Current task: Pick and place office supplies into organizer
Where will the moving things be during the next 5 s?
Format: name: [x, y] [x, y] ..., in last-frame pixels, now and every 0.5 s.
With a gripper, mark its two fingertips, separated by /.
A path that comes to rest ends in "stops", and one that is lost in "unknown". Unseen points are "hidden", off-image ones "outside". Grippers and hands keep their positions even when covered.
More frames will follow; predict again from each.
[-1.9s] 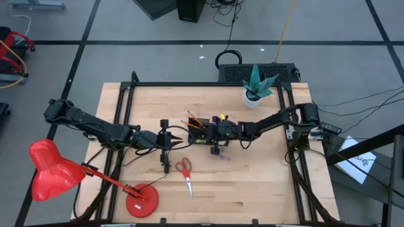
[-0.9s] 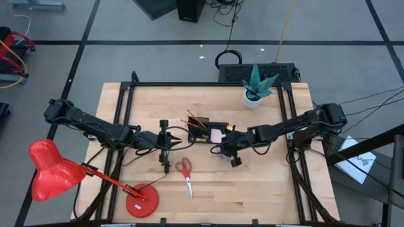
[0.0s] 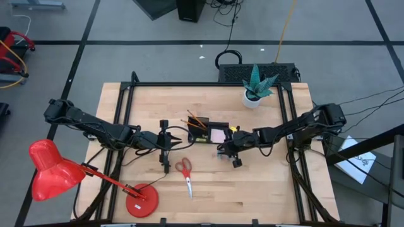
robot's left gripper: [183, 140]/[182, 142] [183, 140]/[182, 142] [182, 140]/[182, 142] [182, 140]/[182, 142] [182, 142]/[182, 144] [187, 144]/[186, 146] [190, 135]/[190, 137] [192, 140]/[192, 142] [197, 142]/[197, 144] [195, 150]/[194, 152] [194, 150]/[194, 152]
robot's right gripper: [218, 153]/[217, 150] [216, 147]/[216, 147] [218, 153]/[218, 153] [219, 155]/[219, 155] [214, 149]/[214, 149] [215, 129]/[215, 129] [220, 125]/[220, 125] [221, 128]/[221, 128] [228, 142]/[228, 142] [226, 151]/[226, 151] [223, 152]/[223, 152]

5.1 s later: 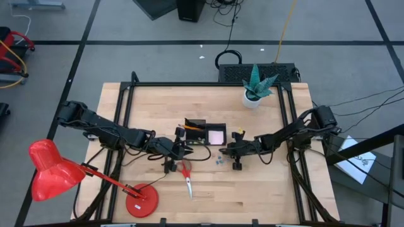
robot's right gripper: [223, 153]/[223, 153] [223, 163]/[223, 163] [219, 158]/[219, 158] [221, 152]/[221, 152] [221, 163]/[221, 163] [217, 157]/[217, 157] [218, 156]/[218, 156] [224, 164]/[224, 162] [229, 159]/[228, 154] stops

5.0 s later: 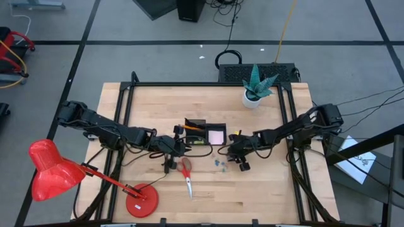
robot's right gripper: [228, 161]/[227, 156] [228, 160]/[227, 157] [228, 159]/[227, 154] [231, 160]/[230, 153] [233, 158]/[233, 155] [229, 158]/[228, 155] [213, 151]/[213, 148] [204, 142]/[204, 140] [195, 138]/[195, 136] [195, 138]/[195, 134] [195, 140]/[195, 133]

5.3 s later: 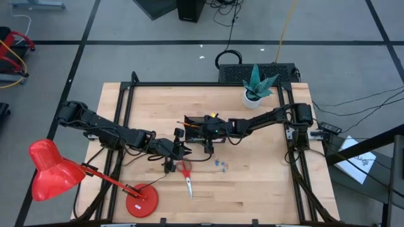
robot's right gripper: [195, 141]/[195, 132] [196, 138]/[197, 131] [196, 135]/[197, 128] [197, 136]/[197, 129] [197, 134]/[198, 130] [196, 136]/[198, 127] [201, 142]/[201, 137] [217, 152]/[217, 152] [225, 151]/[225, 151] [228, 154]/[228, 154] [225, 160]/[224, 156]

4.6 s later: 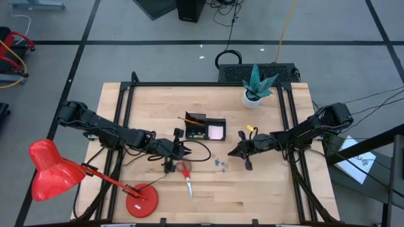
robot's left gripper: [192, 151]/[192, 153] [192, 150]/[192, 152] [192, 150]/[192, 152] [192, 150]/[192, 152] [192, 150]/[191, 152] [192, 150]/[191, 152] [196, 154]/[195, 156] [210, 166]/[209, 167] [215, 170]/[213, 172] [222, 167]/[216, 173] [222, 167]/[216, 172]
robot's right gripper: [228, 154]/[228, 154] [224, 163]/[224, 157] [227, 173]/[225, 165] [221, 175]/[220, 169] [221, 173]/[220, 167] [219, 172]/[219, 166] [218, 173]/[217, 166] [220, 167]/[220, 166] [229, 160]/[229, 160] [232, 159]/[232, 159] [232, 159]/[232, 159]

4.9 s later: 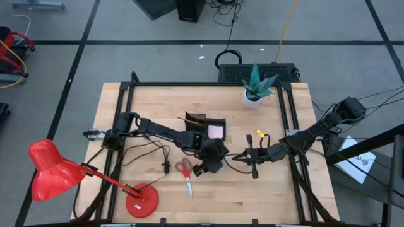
robot's left gripper: [222, 168]/[216, 173] [222, 168]/[216, 172] [221, 166]/[215, 170] [219, 168]/[215, 171] [217, 169]/[216, 169] [217, 154]/[217, 155] [212, 144]/[212, 145] [202, 128]/[202, 129] [197, 131]/[197, 132] [199, 130]/[198, 137] [201, 130]/[200, 135]

